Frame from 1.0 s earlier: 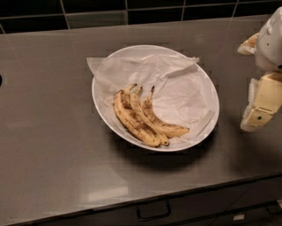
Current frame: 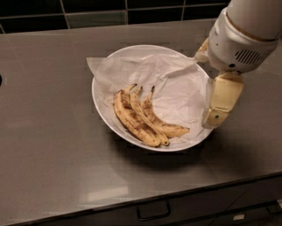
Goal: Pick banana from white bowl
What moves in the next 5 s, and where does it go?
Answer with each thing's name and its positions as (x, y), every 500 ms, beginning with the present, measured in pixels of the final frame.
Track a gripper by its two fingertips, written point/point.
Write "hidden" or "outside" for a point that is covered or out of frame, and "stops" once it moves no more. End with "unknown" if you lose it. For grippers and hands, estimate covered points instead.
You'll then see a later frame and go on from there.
robot gripper: (208, 126)/(196, 59) (191, 122)/(183, 67) (184, 113)/(179, 77) (182, 118)/(177, 83) (178, 125)/(174, 90) (174, 130)/(171, 95) (174, 132)/(171, 98) (175, 135)/(171, 101) (175, 138)/(172, 105) (174, 140)/(172, 107) (174, 141)/(172, 109)

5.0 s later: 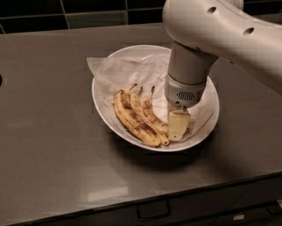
curved spotted banana: (159, 121) (159, 121) (159, 121) (159, 120) (160, 119) (162, 117) (167, 112) (170, 107) (172, 101) (172, 97) (167, 94)
thick bruised banana: (133, 121) (133, 121) (133, 121) (134, 121) (134, 121) (136, 121) (139, 121) stops
slim yellow banana: (146, 118) (146, 118) (146, 118) (146, 118) (147, 119) (148, 119) (152, 120) stops
white paper liner: (153, 96) (153, 96) (153, 96) (153, 96) (154, 96) (156, 96) (160, 97) stops
robot gripper: (174, 141)/(172, 109) (174, 139)/(172, 115) (174, 139)/(172, 119) (174, 137)/(173, 120) (174, 136)/(174, 119) (176, 132)/(175, 116) (179, 123)/(177, 109) (183, 118)/(180, 100) (185, 113)/(182, 91) (186, 110)/(183, 86) (183, 107)/(178, 83)

